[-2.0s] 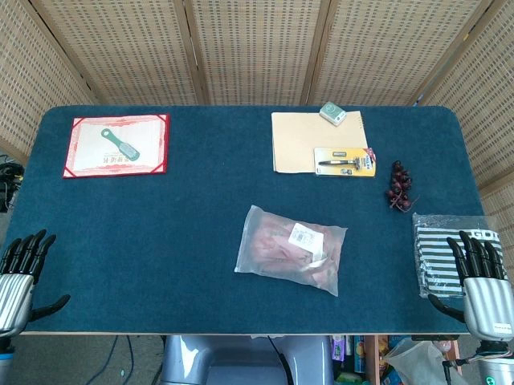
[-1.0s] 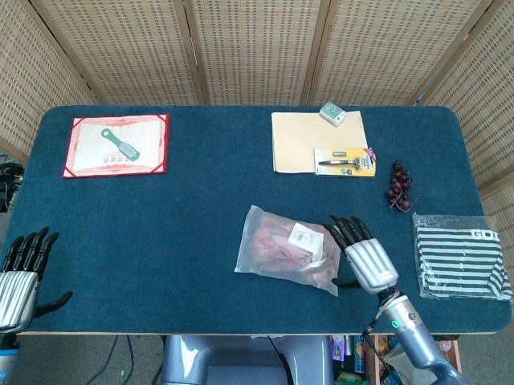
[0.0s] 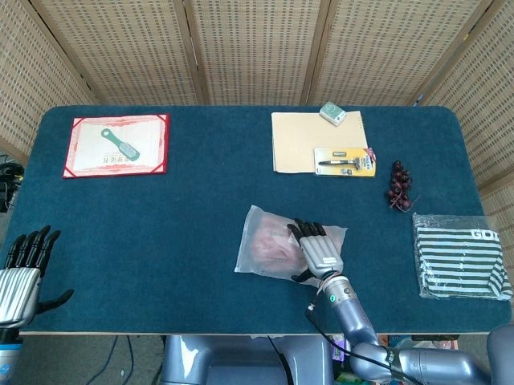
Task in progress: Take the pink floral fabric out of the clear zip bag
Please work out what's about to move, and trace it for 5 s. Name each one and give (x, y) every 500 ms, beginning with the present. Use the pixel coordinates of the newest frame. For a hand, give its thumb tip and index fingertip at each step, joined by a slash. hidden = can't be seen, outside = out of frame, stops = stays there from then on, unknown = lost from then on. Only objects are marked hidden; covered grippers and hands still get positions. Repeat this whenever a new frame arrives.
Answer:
clear zip bag: (291, 250) (292, 249) (288, 252) (263, 238) (226, 230) (218, 224) (218, 225) (219, 226) (222, 226) (224, 225) (227, 227)
pink floral fabric: (292, 251) (293, 250) (288, 252) (263, 239) (227, 231) (219, 225) (218, 226) (220, 227) (222, 228) (226, 228) (229, 229)
left robot hand: (73, 291)/(59, 232) (74, 290)/(60, 231) (77, 290)/(65, 230) (85, 262)/(73, 201) (127, 225)/(132, 184) (163, 222)/(168, 192) (169, 225)/(181, 192) (178, 230)/(191, 196) (184, 232)/(198, 197) (189, 228)/(204, 198) (191, 229)/(206, 200)
right robot hand: (292, 278)/(288, 225) (299, 277)/(293, 224) (292, 265)/(291, 238) (275, 255)/(267, 226) (242, 245)/(230, 217) (233, 240)/(222, 211) (232, 242)/(222, 213) (233, 242)/(222, 213) (233, 243)/(222, 213) (234, 245)/(225, 214) (238, 246)/(228, 215)

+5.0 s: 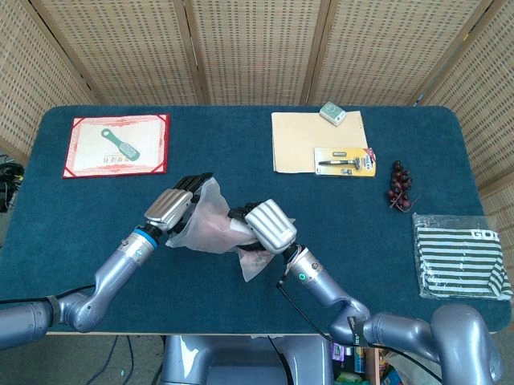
right robot hand: (238, 246)/(228, 215) (264, 248)/(247, 216) (284, 260)/(276, 239) (269, 278)/(288, 269) (251, 276)/(268, 266) (243, 273)/(259, 263) (240, 270)/(255, 260) (234, 262)/(249, 253) (235, 261)/(246, 252) (239, 261)/(244, 253) (241, 261)/(245, 253)

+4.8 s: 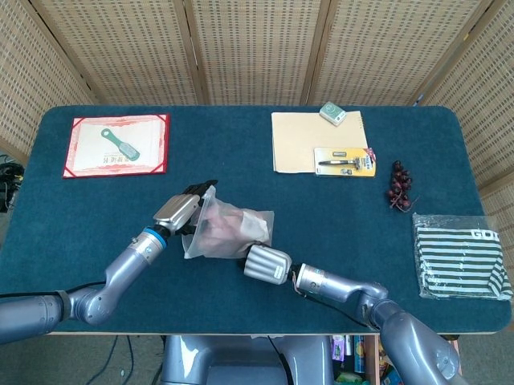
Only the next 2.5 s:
clear zip bag: (229, 230) (229, 231) (237, 227) (265, 213) (299, 200) (309, 197)
pink floral fabric: (228, 231) (228, 231) (219, 220) (177, 188) (120, 184) (138, 206)
left robot hand: (197, 230)/(206, 208) (197, 228)/(206, 206) (187, 210)/(195, 190) (141, 178)/(147, 159) (101, 168)/(104, 148) (101, 188)/(94, 134)
right robot hand: (241, 261)/(245, 253) (242, 261)/(246, 253) (255, 259)/(260, 249) (286, 245)/(293, 234) (318, 230)/(327, 218) (338, 197)/(322, 210)

